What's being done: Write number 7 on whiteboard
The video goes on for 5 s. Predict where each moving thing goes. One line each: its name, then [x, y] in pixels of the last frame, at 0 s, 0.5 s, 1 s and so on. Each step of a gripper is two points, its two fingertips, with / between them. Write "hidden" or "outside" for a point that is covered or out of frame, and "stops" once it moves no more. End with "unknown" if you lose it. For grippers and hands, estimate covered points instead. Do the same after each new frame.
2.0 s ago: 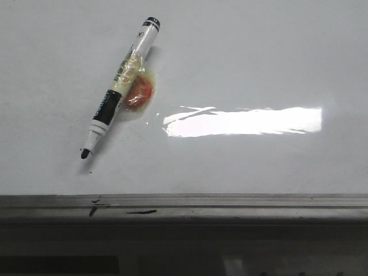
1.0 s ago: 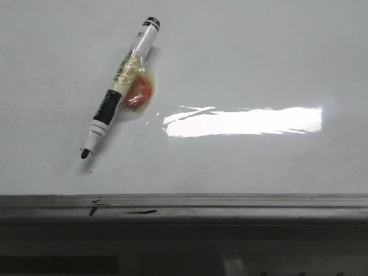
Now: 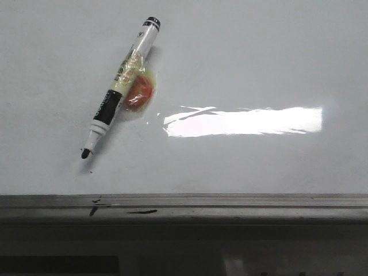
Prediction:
black-and-white marker with taped red magnet: [122, 86] [122, 86] [122, 86] [123, 86] [124, 87] [127, 80] [139, 40] [152, 4] [157, 0] [165, 0] [181, 0]
left gripper: outside outside outside [25, 51]/[13, 56] [80, 92]/[70, 90] [125, 121]/[116, 115] [132, 107]/[122, 103] [148, 103]/[142, 97] [151, 96]/[144, 89] [151, 93]/[144, 87] outside

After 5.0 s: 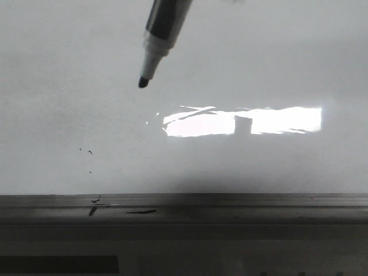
black-and-white marker with taped red magnet: [181, 0] [180, 3] hidden hidden hidden hidden [150, 3] [167, 13] [199, 6] [210, 64] [216, 75]
right gripper: outside outside outside outside outside outside outside [145, 6]/[163, 24] outside [181, 59]/[201, 57] [191, 93]/[213, 92]

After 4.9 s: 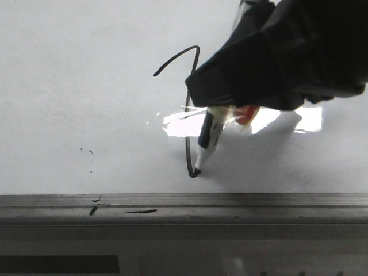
black-and-white marker with taped red magnet: [226, 95] [194, 27] [217, 3] [194, 3] [188, 3] [132, 9] [131, 6] [135, 6] [132, 106] [106, 83] [78, 44]
left gripper: outside outside [44, 123]/[54, 86] [110, 89]/[115, 57] [141, 91]/[133, 72] [158, 102]/[151, 85] [160, 92]/[155, 83] [159, 91]/[152, 84] [107, 244]/[107, 217] [89, 199]/[86, 178] [75, 127]/[68, 115]

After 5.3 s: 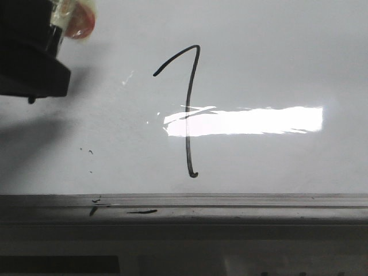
black-and-white marker with taped red magnet: [62, 20] [72, 38] [86, 54] [103, 60] [106, 68] [107, 79] stops
left gripper: [67, 83]/[57, 78] [83, 96]/[70, 96] [100, 108]/[85, 112] [116, 113]/[101, 118] [133, 107]/[99, 119] [147, 91]/[76, 117] outside outside [124, 3]/[112, 1] outside outside

